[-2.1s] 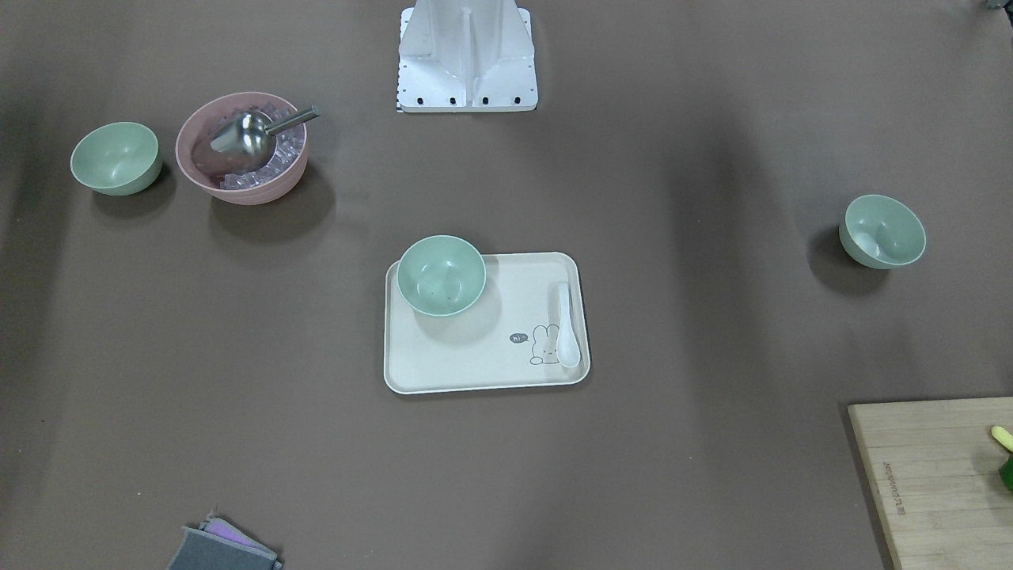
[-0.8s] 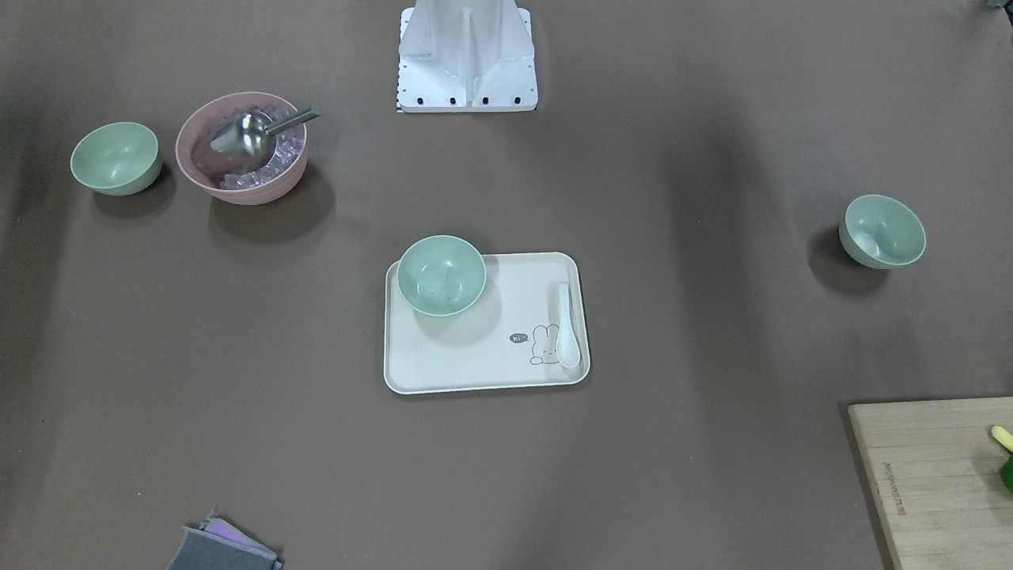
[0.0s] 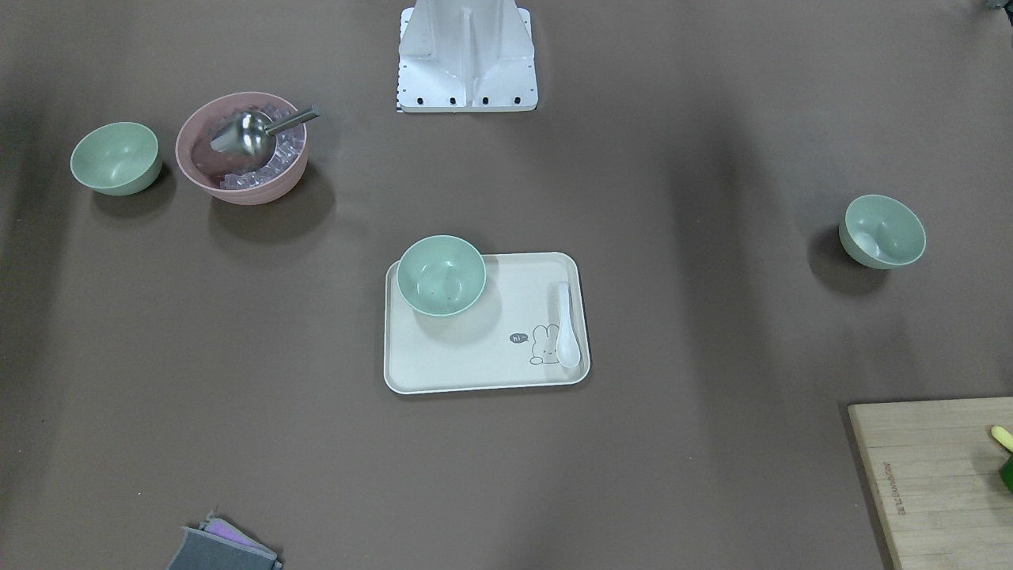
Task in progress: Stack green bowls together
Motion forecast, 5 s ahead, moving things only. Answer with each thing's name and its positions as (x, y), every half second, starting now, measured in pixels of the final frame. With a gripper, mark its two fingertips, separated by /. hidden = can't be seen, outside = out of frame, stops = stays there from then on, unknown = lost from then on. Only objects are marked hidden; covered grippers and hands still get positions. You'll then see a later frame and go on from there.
green bowl: (882, 231) (882, 231) (882, 231) (882, 231) (882, 231) (878, 228) (874, 225) (872, 223) (842, 228) (750, 244) (637, 243)
robot's left gripper: outside outside outside outside/(1009, 239) (992, 234)/(940, 230) (947, 234)/(900, 228) (925, 235)/(901, 231) (895, 225)/(893, 225) (894, 236)/(893, 236) (784, 242)/(783, 242) (626, 236)/(625, 236)

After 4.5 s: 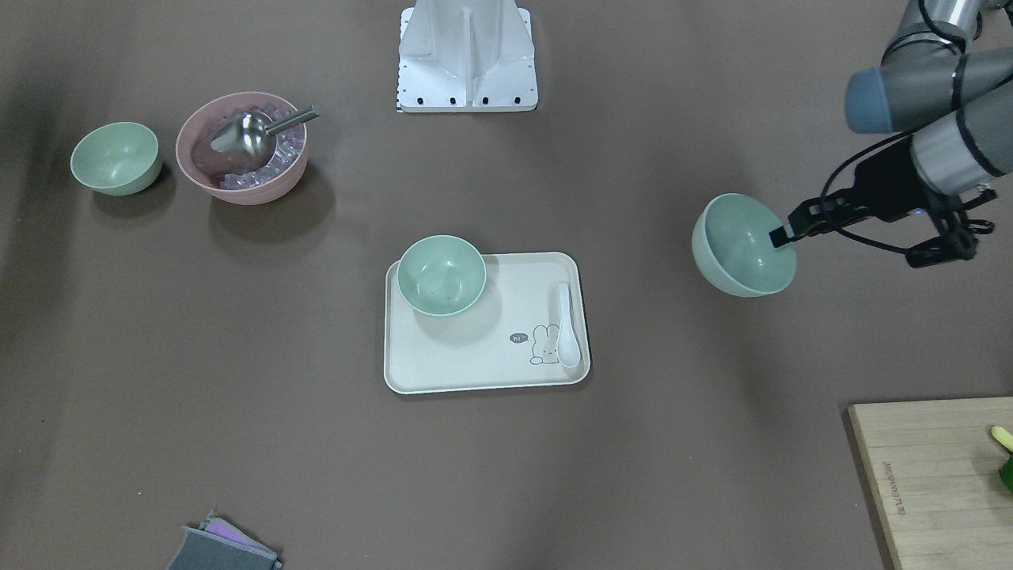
green bowl: (744, 245) (630, 243) (524, 241) (521, 240) (517, 240) (513, 239) (480, 233) (455, 255) (445, 266) stops
green bowl: (116, 158) (116, 158) (116, 158) (117, 159) (118, 159) (118, 160) (96, 160) (87, 167) (81, 171) (124, 180) (221, 194)
robot's left gripper: (774, 242)/(772, 242) (617, 235)/(615, 236) (560, 234)/(558, 235) (557, 233)/(555, 234) (556, 233)/(554, 233) (551, 232)/(549, 232) (519, 230)/(516, 230) (492, 251)/(490, 251) (491, 261)/(482, 262) (520, 255)/(471, 256) (619, 268)/(572, 272)
robot's right gripper: outside outside (59, 179)/(10, 184) (100, 166)/(54, 173) (106, 164)/(71, 169) (97, 167)/(94, 168) (78, 167)/(76, 167) (68, 174)/(66, 174) (67, 178)/(66, 178) (48, 184)/(47, 185) (108, 204)/(106, 205)

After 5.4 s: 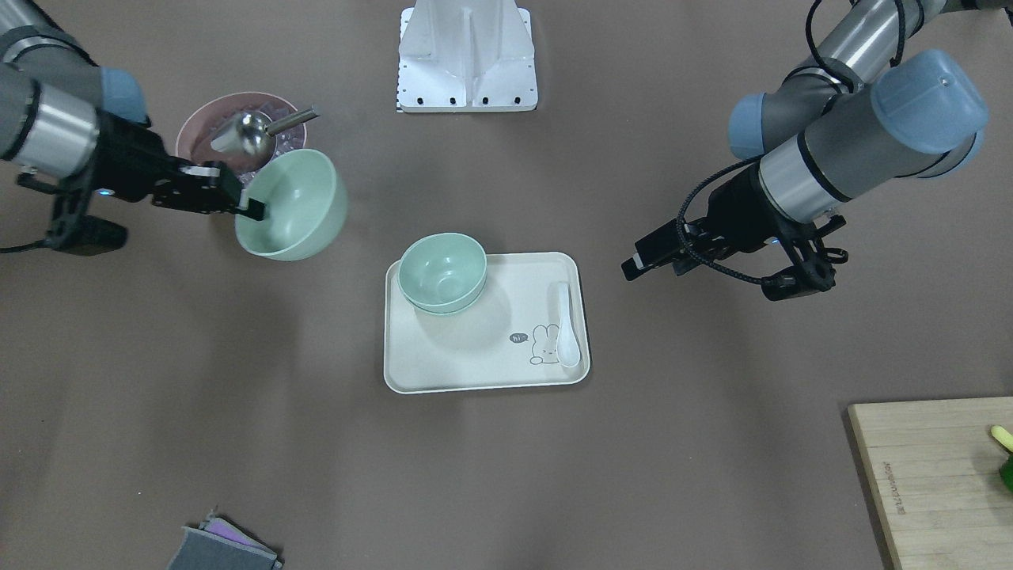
green bowl: (291, 204) (349, 220) (408, 236) (436, 248) (437, 255) (438, 263) stops
robot's left gripper: (671, 270)/(626, 274) (680, 271)/(636, 275) (684, 272)/(640, 277) (685, 273)/(641, 279) (685, 274)/(642, 279) (687, 275)/(643, 280) (729, 287)/(686, 289) (922, 318)/(867, 307) outside outside outside
robot's right gripper: (264, 213)/(262, 213) (375, 218)/(373, 219) (403, 241)/(401, 242) (404, 245)/(402, 245) (404, 254)/(401, 254) (421, 259)/(388, 262) (345, 296)/(292, 294) (118, 352)/(40, 355) outside outside outside

